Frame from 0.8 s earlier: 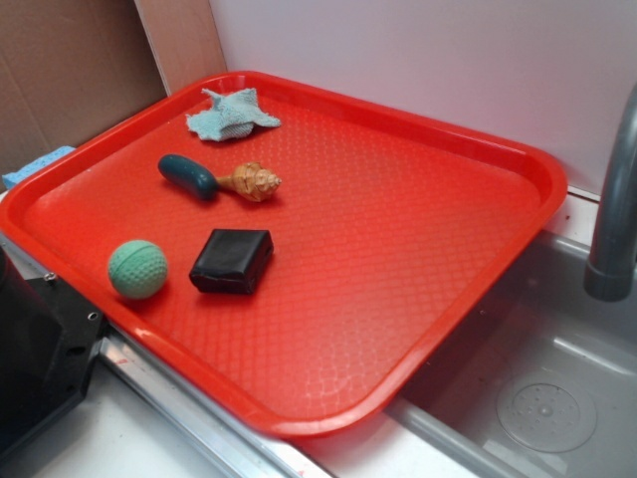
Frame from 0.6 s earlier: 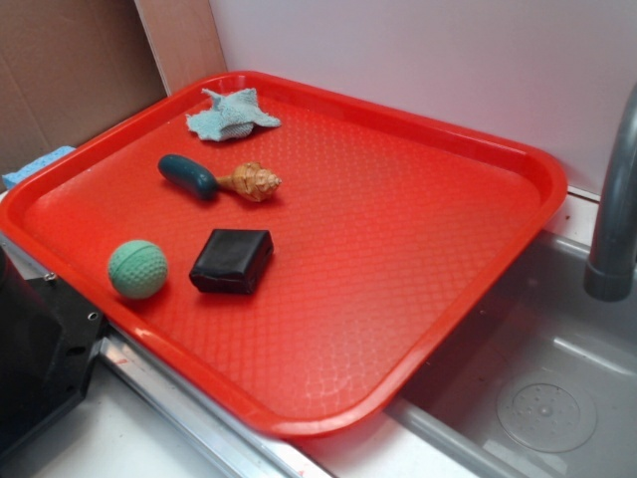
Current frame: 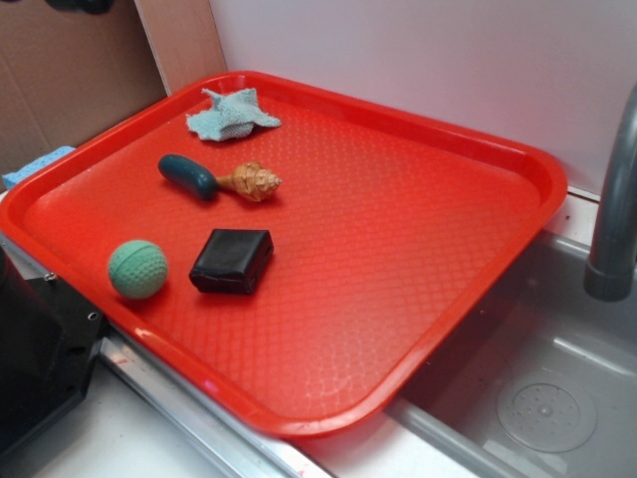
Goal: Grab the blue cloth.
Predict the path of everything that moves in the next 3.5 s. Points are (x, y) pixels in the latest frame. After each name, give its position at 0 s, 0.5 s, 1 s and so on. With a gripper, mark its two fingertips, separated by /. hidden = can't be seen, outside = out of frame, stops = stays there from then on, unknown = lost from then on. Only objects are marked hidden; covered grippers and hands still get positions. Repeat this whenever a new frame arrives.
light blue cloth: (231, 116) (231, 116) (231, 116) (231, 116) (232, 115) (235, 114) (224, 108) (215, 81)
robot's right gripper: outside/(90, 5) (78, 55)/(152, 58) (135, 91)/(203, 86) (174, 110)/(235, 103) (188, 125)/(247, 119) (207, 128)/(252, 123) (213, 126)/(238, 124) (210, 74)/(230, 74)

